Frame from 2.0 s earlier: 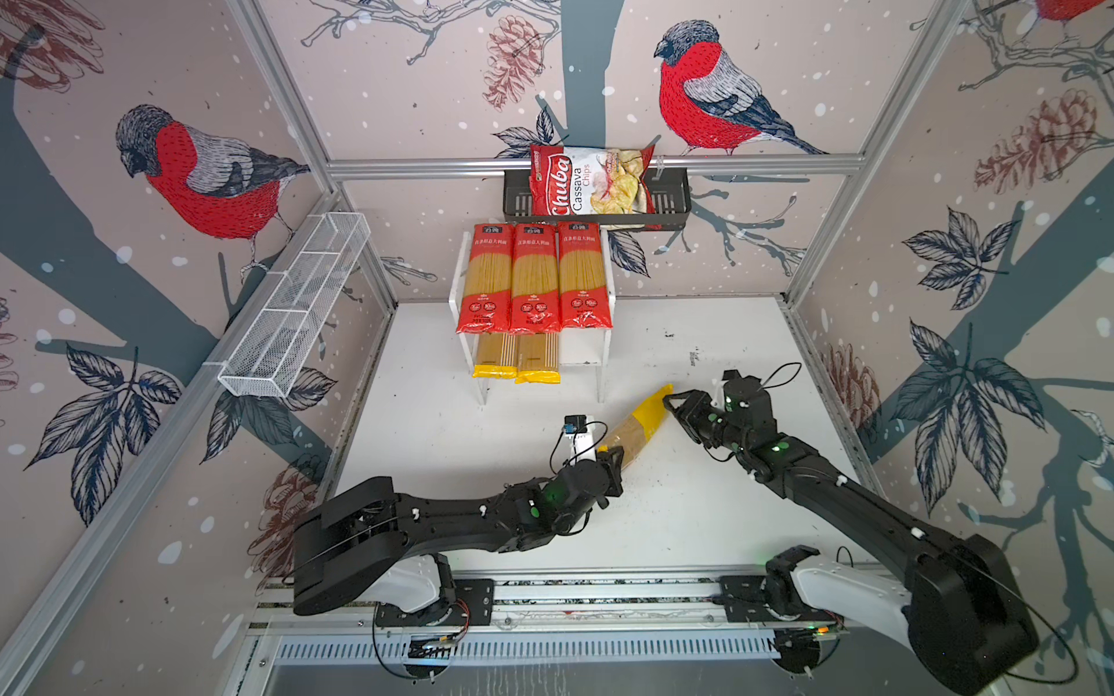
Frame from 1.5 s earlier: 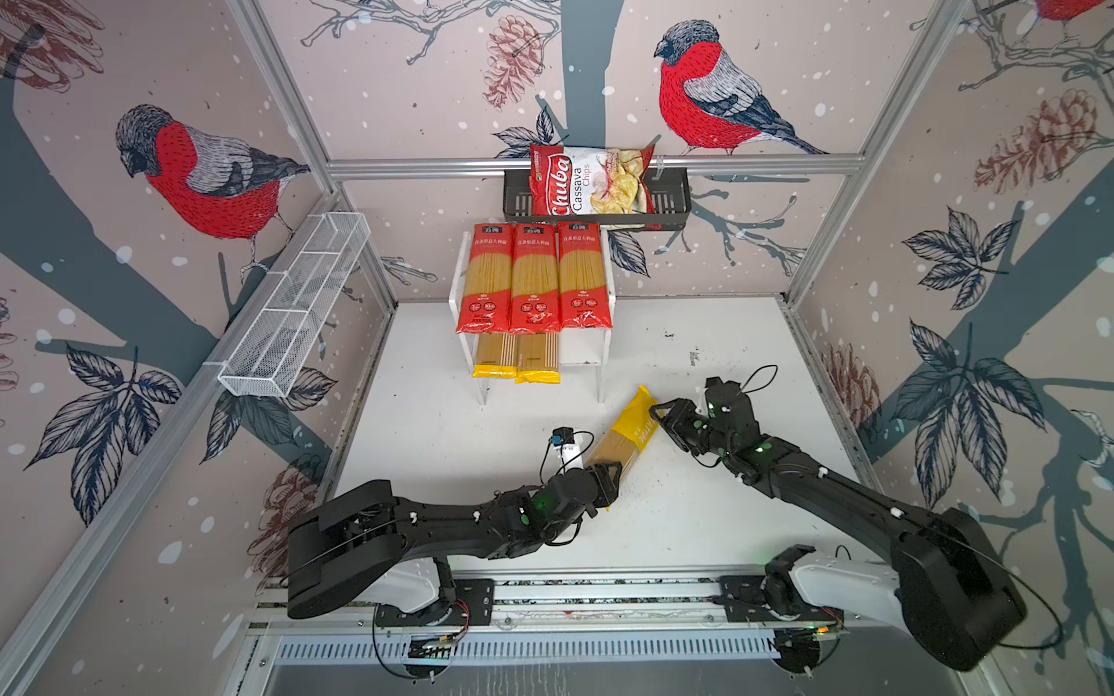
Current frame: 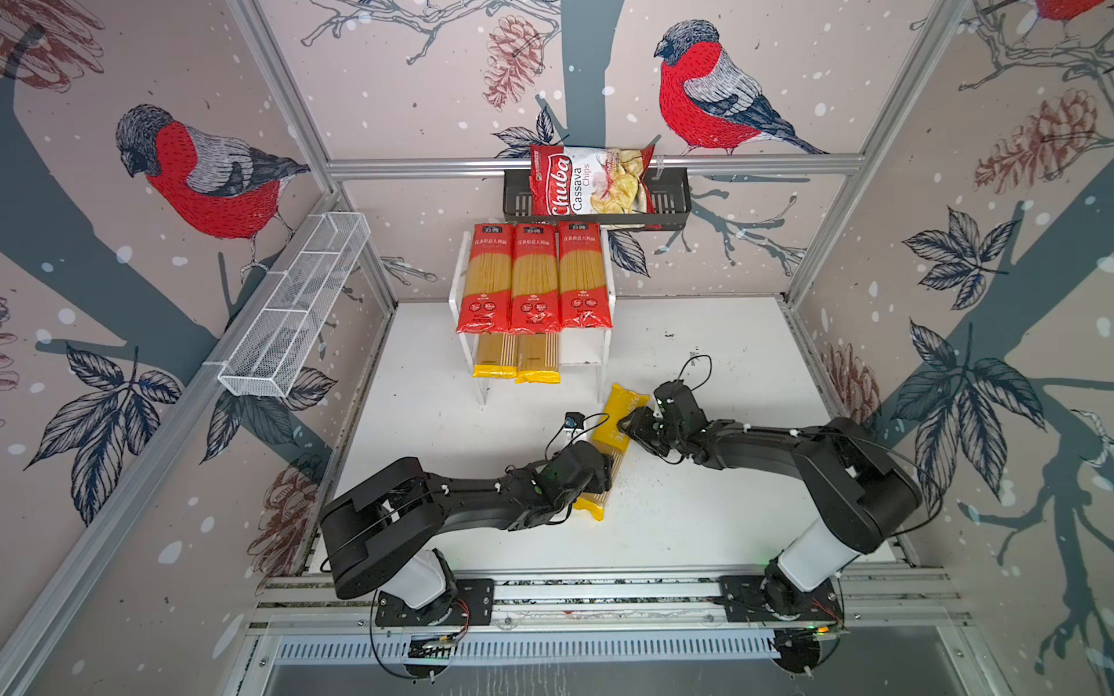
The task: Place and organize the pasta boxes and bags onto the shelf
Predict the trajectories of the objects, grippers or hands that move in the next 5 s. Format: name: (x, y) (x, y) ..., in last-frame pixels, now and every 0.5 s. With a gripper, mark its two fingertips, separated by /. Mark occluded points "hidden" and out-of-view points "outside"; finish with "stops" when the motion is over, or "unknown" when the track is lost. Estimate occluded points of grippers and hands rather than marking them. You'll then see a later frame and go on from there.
yellow spaghetti bag: (609, 451) (607, 451) (609, 454) (619, 449) (619, 425) (590, 416) (583, 404) (579, 394) (578, 386) stops
robot's left gripper: (583, 457)/(612, 459) (576, 460)/(599, 460) (588, 464)/(603, 463) (582, 448)/(603, 448) (551, 428)/(580, 431) (537, 429)/(562, 428) (541, 431)/(565, 432) (546, 431)/(565, 428) (560, 436)/(570, 432) (558, 434)/(574, 428) (576, 437)/(580, 434)
robot's right gripper: (618, 424)/(631, 434) (620, 436)/(633, 446) (615, 436)/(619, 439) (627, 435)/(629, 436) (625, 405)/(626, 405) (591, 396)/(592, 396) (584, 396)/(585, 396) (578, 370)/(578, 371) stops

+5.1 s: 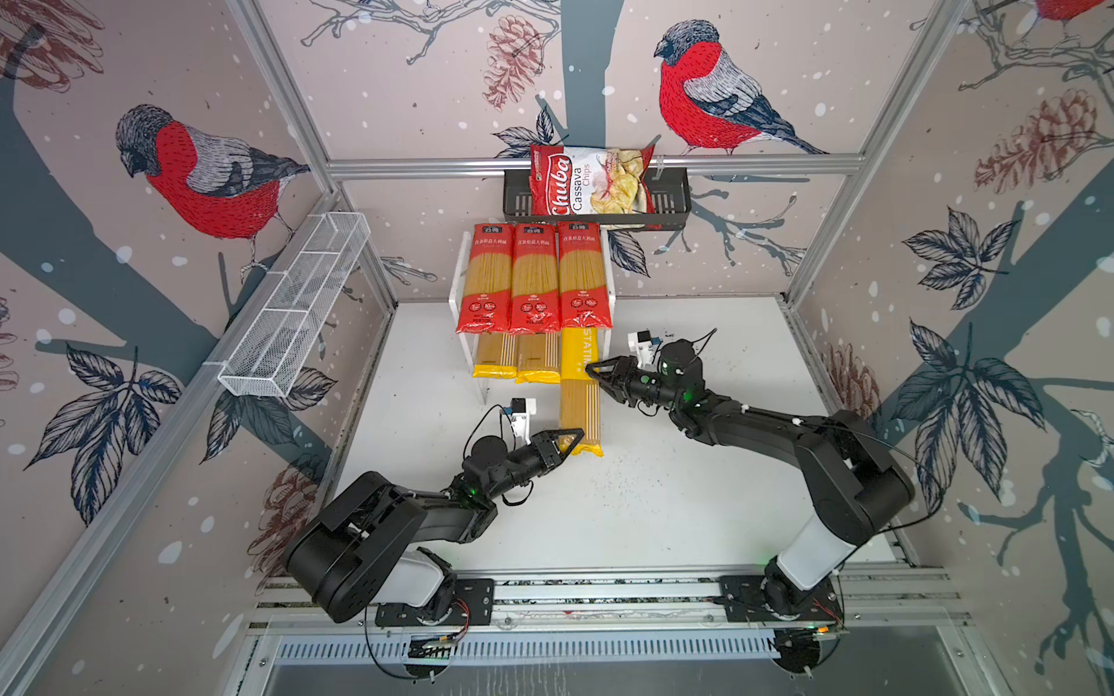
yellow spaghetti bag: (580, 378) (578, 353) (580, 325) stops
robot's left gripper: (580, 436)/(583, 433) (583, 406)/(585, 403) (581, 381)/(587, 371) (592, 400)/(594, 395) (591, 379)/(593, 376) (562, 401)/(576, 395) (486, 406)/(520, 406) (418, 420)/(458, 409) (415, 413)/(456, 403) (414, 397)/(458, 385) (414, 398)/(457, 386)
robot's right gripper: (586, 368)/(590, 376) (597, 376)/(604, 385) (617, 401)/(625, 410) (620, 399)/(628, 408) (623, 399)/(632, 408) (648, 386)/(661, 394) (750, 381)/(783, 395) (775, 398)/(807, 416) (767, 385)/(808, 404) (758, 383)/(801, 401) (758, 384)/(800, 402)

